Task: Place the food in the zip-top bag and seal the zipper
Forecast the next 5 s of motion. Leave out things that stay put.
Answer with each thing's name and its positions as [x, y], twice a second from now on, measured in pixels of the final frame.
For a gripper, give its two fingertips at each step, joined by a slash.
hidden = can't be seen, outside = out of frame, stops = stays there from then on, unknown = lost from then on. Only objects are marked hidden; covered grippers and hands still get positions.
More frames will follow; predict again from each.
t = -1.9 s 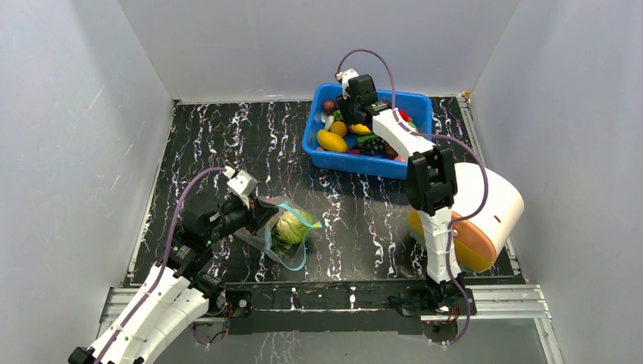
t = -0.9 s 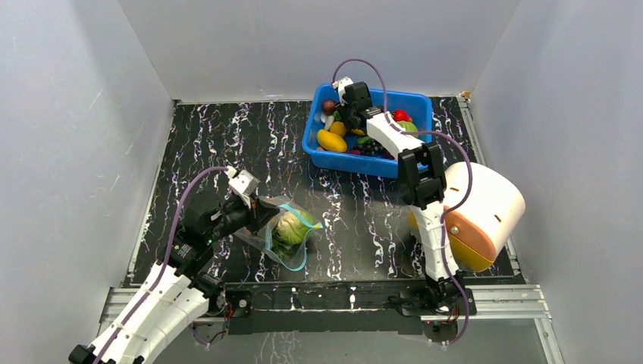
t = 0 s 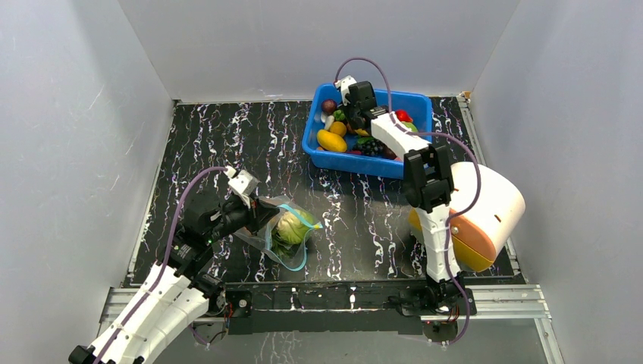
clear zip-top bag with blue zipper: [279, 230] [279, 229] [280, 220] [282, 214] [277, 218] stops
yellow banana: [363, 131] [368, 125] [356, 147] [337, 172] [302, 213] [296, 214] [296, 209] [295, 213] [293, 217] [292, 221] [291, 223]
pale green cabbage: [292, 227] [291, 226] [296, 217] [298, 208] [293, 214] [290, 217] [291, 213] [291, 218] [292, 219] hidden [295, 221]
small orange pineapple: [253, 227] [253, 225] [258, 218] [261, 212] [256, 214] [254, 215] [257, 217] stops
robot's left gripper: [279, 208]/[279, 208] [281, 204]/[281, 204] [285, 190]/[285, 190] [284, 182]/[284, 182] [281, 189]/[281, 189] [282, 192]/[282, 192] [283, 194]/[283, 194] stops
robot's right gripper: [352, 119]/[354, 118] [353, 112]/[355, 111] [342, 136]/[343, 135] [326, 168]/[326, 166] [294, 217]/[293, 215] [289, 220]/[288, 218] [295, 225]/[294, 223] [293, 231]/[292, 229] [290, 229]/[289, 227] [290, 230]/[286, 225] [297, 224]/[293, 213]

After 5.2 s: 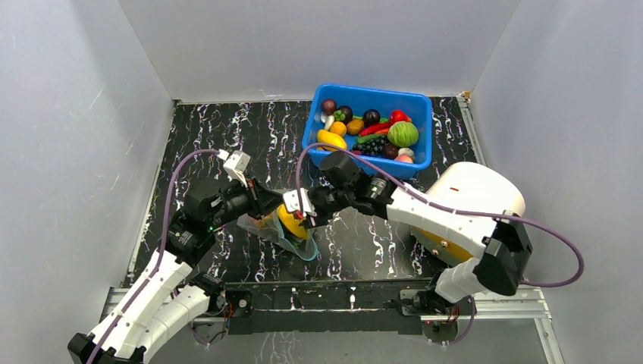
small orange pineapple: [260, 218] [260, 217] [263, 212] stops
robot's left gripper: [286, 197]/[286, 197] [281, 193]/[281, 193] [280, 203]/[280, 203] [284, 219]/[284, 219] [282, 218]/[282, 218] [281, 217]/[281, 217] [281, 216]/[281, 216] [281, 216]/[281, 216] [280, 216]/[280, 216] [278, 212]/[278, 212] [280, 197]/[280, 197]
robot's right gripper: [297, 224]/[293, 213] [296, 204]/[302, 191] [307, 166]/[323, 155] [343, 141]/[365, 135] [349, 120]/[373, 116] [360, 110]/[384, 109] [361, 108]/[380, 107] [361, 112]/[379, 111] [364, 114]/[377, 113] [364, 116]/[377, 115] [362, 127]/[376, 126]

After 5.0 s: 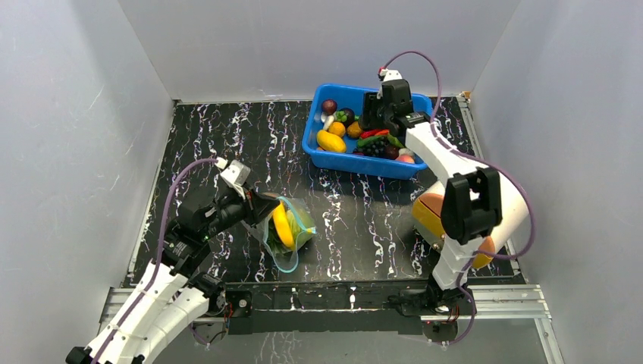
clear zip-top bag with blue zipper: [281, 229] [286, 220] [287, 212] [287, 211] [284, 213] [280, 215] [279, 217] [280, 219] [282, 222] [285, 226] [286, 228]
yellow banana: [282, 225] [290, 216] [291, 206] [294, 208] [292, 208] [290, 211] [289, 212] [291, 213] [292, 216] [289, 221] [288, 223]
dark purple plum: hidden [359, 144] [343, 172] [317, 197] [301, 209] [297, 216] [300, 228] [304, 239] [303, 242] [294, 252] [294, 254]
pale green cabbage: [293, 226] [302, 220] [304, 212] [305, 210] [303, 212] hidden hidden [299, 211] [300, 214] [298, 220] [298, 221]
robot's left gripper: [279, 200]/[279, 200] [285, 183]/[285, 183] [287, 176]/[287, 176] [286, 177]/[286, 177] [286, 180]/[286, 180] [285, 183]/[285, 183] [285, 186]/[285, 186] [285, 187]/[285, 187] [284, 188]/[284, 188] [285, 201]/[285, 201] [285, 205]/[285, 205]
robot's right gripper: [363, 118]/[377, 118] [356, 143]/[369, 142] [341, 171]/[353, 168] [315, 201]/[325, 195] [298, 212]/[310, 204] [289, 205]/[302, 198] [280, 218]/[299, 209] [296, 219]/[310, 213] [311, 205]/[329, 199] [328, 149]/[347, 144] [342, 130]/[355, 127]

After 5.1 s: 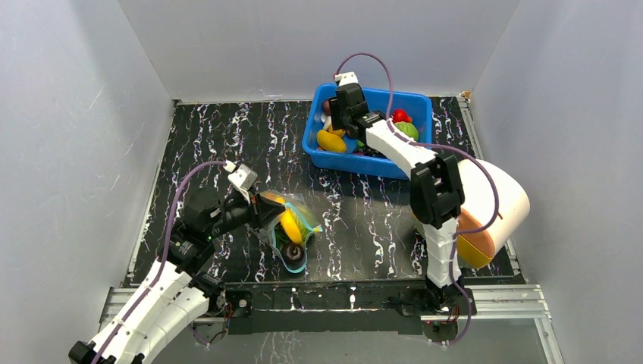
clear zip-top bag with blue zipper: [286, 228] [286, 228] [285, 228] [284, 229] [283, 229] [282, 227] [282, 224] [282, 219] [280, 213] stops
yellow banana: [288, 223] [287, 224] [286, 224] [286, 226] [285, 226] [283, 223] [285, 218] [287, 212] [287, 207] stops
dark purple plum: [293, 254] [288, 255] [286, 255] [285, 257] [283, 257] [282, 254] [288, 248] [294, 239] [296, 233] stops
dark mangosteen with green cap: hidden hidden hidden hidden hidden hidden hidden hidden [338, 150] [310, 190] [286, 211]
pale green cabbage: [298, 221] [298, 221] [297, 221] [296, 222] [295, 222] [295, 221] [297, 219] [299, 215] [298, 209] [296, 206] hidden
small orange pineapple: [269, 205] [269, 203] [268, 202] [268, 202] [267, 202] [266, 201] [264, 208] [260, 211] stops
robot's left gripper: [284, 206]/[284, 206] [283, 208]/[283, 208] [281, 207]/[281, 207] [280, 208]/[280, 208] [279, 208]/[279, 208] [279, 203]/[279, 203] [280, 191]/[280, 191] [279, 182]/[279, 182] stops
robot's right gripper: [337, 119]/[348, 117] [334, 110]/[339, 109] [332, 113]/[346, 108] [335, 113]/[353, 107] [340, 114]/[353, 110] [343, 114]/[355, 110] [350, 107]/[364, 104] [351, 125]/[365, 122] [329, 161]/[342, 154] [300, 205]/[311, 196] [281, 210]/[293, 202]

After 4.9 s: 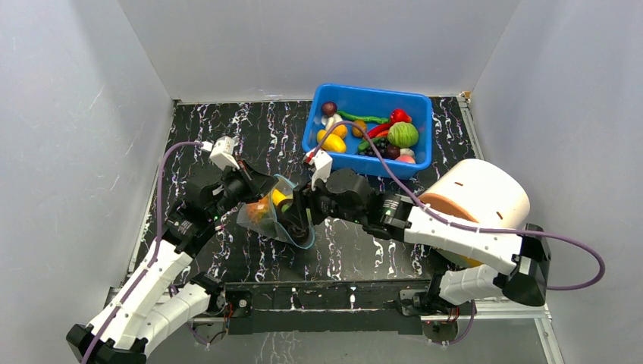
dark purple plum: [298, 231] [296, 234] [301, 233] [299, 234] [297, 231] [294, 224] [292, 219] [297, 216] [300, 215] [302, 215] [299, 225]
pale green cabbage: hidden hidden hidden [296, 206] [297, 204] [299, 201] [298, 195] [299, 193] [297, 193] [297, 193] [299, 201]
small orange pineapple: [258, 209] [256, 208] [258, 212] [257, 210] [258, 212] [260, 218] [257, 226] [265, 230] stops
robot's left gripper: [276, 178]/[276, 178] [277, 179]/[277, 179] [277, 180]/[277, 180] [277, 180]/[277, 180] [277, 180]/[277, 180] [274, 180]/[274, 180] [265, 185]/[265, 185] [271, 196]/[271, 196] [265, 192]/[265, 192] stops
robot's right gripper: [285, 213]/[297, 204] [274, 211]/[287, 204] [284, 210]/[303, 201] [306, 215]/[319, 212] [314, 229]/[317, 228] [306, 205]/[306, 205] [310, 197]/[310, 197] [307, 199]/[307, 199] [304, 190]/[314, 188] [320, 152]/[341, 145] [338, 133]/[357, 129]

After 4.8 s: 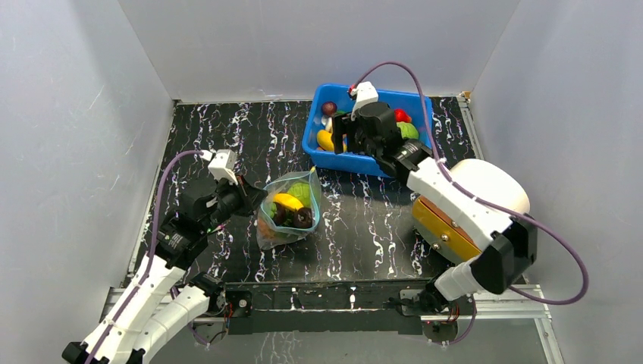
clear zip-top bag with blue zipper: [288, 209] [283, 221] [283, 223] [282, 225] [282, 225] [281, 225] [281, 223] [280, 221] [280, 218] stops
yellow banana: [288, 201] [285, 213] [285, 215] [284, 217] [284, 217] [283, 217] [283, 216] [283, 214] stops
dark purple plum: [303, 217] [292, 240] [289, 243] [287, 246] [285, 247] [284, 247] [284, 245] [284, 243] [286, 240] stops
dark mangosteen with green cap: [281, 214] [275, 224] [275, 225] [274, 226] [274, 226] [273, 226] [273, 224] [274, 223] stops
round orange fruit: [339, 131] [339, 131] [339, 131] [339, 131] hidden hidden hidden hidden [345, 142] [307, 184] [294, 201]
pale green cabbage: [298, 194] [299, 213] [299, 216] [298, 219] [298, 219] [297, 219] [297, 218] stops
small orange pineapple: [267, 228] [259, 225] [256, 224] [255, 223] [255, 223] [255, 222] [255, 220] [256, 216] [256, 213] stops
robot's left gripper: [266, 191]/[266, 191] [267, 193]/[267, 193] [268, 194]/[268, 194] [269, 194]/[269, 194] [270, 194]/[270, 194] [270, 193]/[270, 193] [271, 191]/[271, 191] [273, 185]/[273, 185] [274, 180]/[274, 180] stops
robot's right gripper: [333, 137]/[353, 131] [335, 127]/[352, 123] [331, 126]/[349, 123] [332, 130]/[351, 127] [334, 129]/[346, 126] [335, 128]/[346, 126] [339, 120]/[350, 117] [346, 127]/[359, 125] [337, 148]/[349, 144] [297, 202]/[306, 193] [289, 212]/[298, 202]

